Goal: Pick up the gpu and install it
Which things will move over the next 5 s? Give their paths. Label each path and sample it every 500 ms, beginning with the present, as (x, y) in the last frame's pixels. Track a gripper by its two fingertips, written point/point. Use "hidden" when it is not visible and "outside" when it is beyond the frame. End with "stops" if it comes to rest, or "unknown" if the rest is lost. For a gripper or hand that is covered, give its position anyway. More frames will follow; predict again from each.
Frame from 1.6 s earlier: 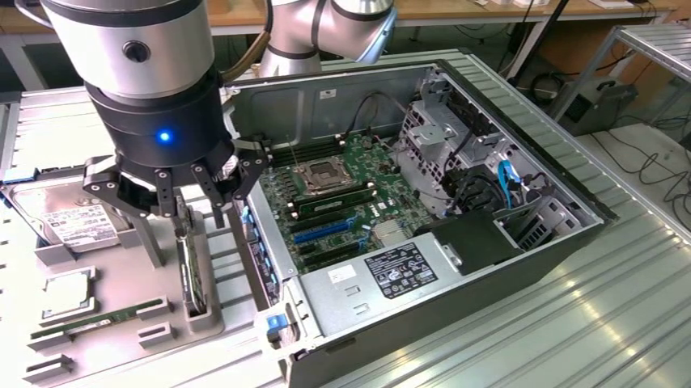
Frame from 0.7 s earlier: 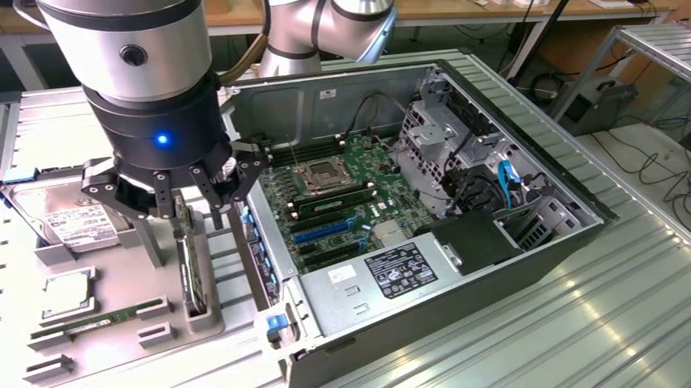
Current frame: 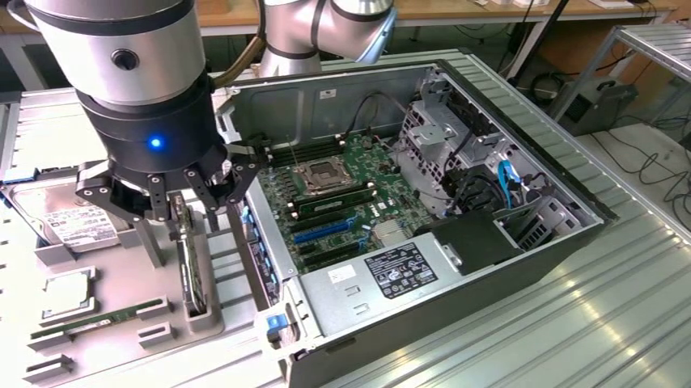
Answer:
gripper: (214, 225)/(180, 233) (212, 226)/(178, 234) (210, 226)/(176, 234) (201, 232)/(168, 239) (197, 231)/(165, 238) (196, 232)/(165, 239) (195, 233)/(165, 240) (196, 236)/(166, 243) (196, 239)/(166, 245) stops

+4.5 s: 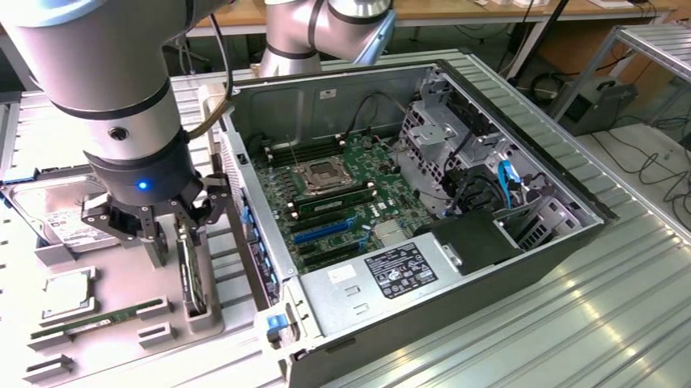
gripper: (197, 241)/(167, 248) (197, 243)/(168, 250) (197, 245)/(169, 251) (198, 246)/(170, 253) (198, 248)/(171, 254) (199, 250)/(172, 256) (200, 251)/(173, 258) (200, 253)/(173, 260) (200, 253)/(173, 260) (195, 255)/(179, 259) (195, 255)/(179, 259)

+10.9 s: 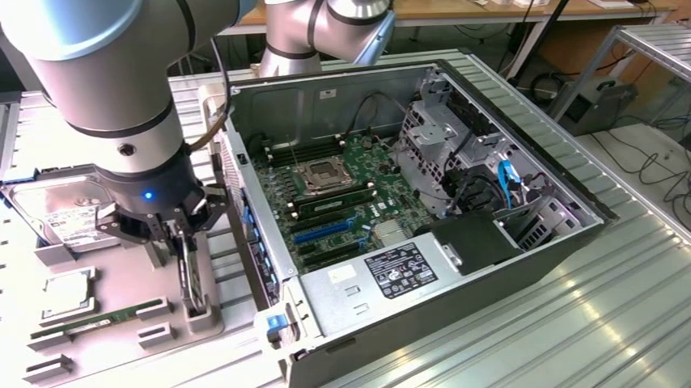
green graphics card: (189, 264) (188, 262) (187, 260) (186, 259) (185, 257) (184, 255) (182, 253) (181, 251) (180, 249) stops
gripper: (191, 248)/(177, 251) (190, 245)/(176, 248) (189, 243)/(176, 246) (188, 240)/(174, 243) (188, 238)/(173, 241) (187, 236)/(173, 239) (186, 233)/(172, 237) (186, 231)/(171, 234) (185, 229)/(170, 232) (184, 226)/(169, 229) (183, 223)/(168, 227)

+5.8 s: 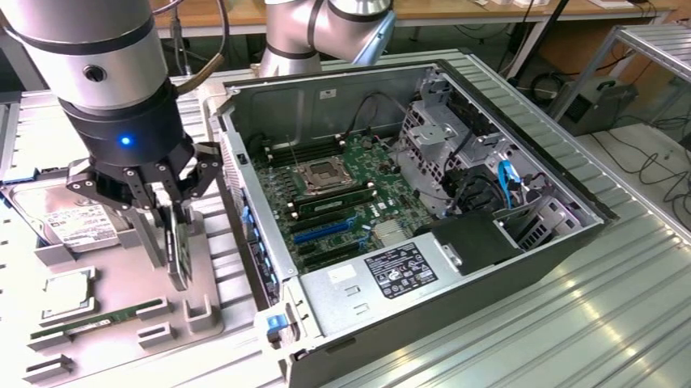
green graphics card: (177, 241) (176, 239) (175, 237) (173, 234) (172, 232) (171, 229) (170, 228) (170, 225) (169, 223) stops
gripper: (181, 218)/(166, 221) (180, 216)/(165, 219) (179, 213)/(164, 216) (178, 209)/(162, 212) (177, 206)/(161, 209) (176, 203)/(160, 206) (175, 200)/(158, 203) (174, 197)/(157, 200) (173, 195)/(156, 198) stops

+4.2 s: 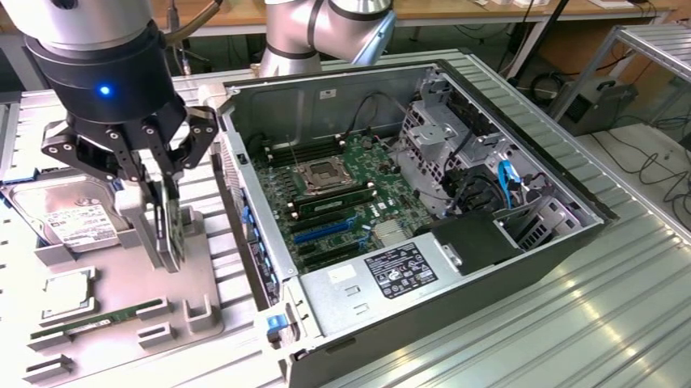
green graphics card: (168, 222) (168, 220) (167, 218) (166, 217) (166, 215) (165, 213) (164, 211) (164, 209) (163, 207) stops
gripper: (173, 194)/(156, 197) (172, 192)/(155, 195) (171, 189)/(154, 193) (171, 187)/(153, 190) (170, 185)/(153, 188) (169, 183)/(152, 187) (169, 181)/(151, 185) (168, 179)/(150, 182) (167, 176)/(149, 179) stops

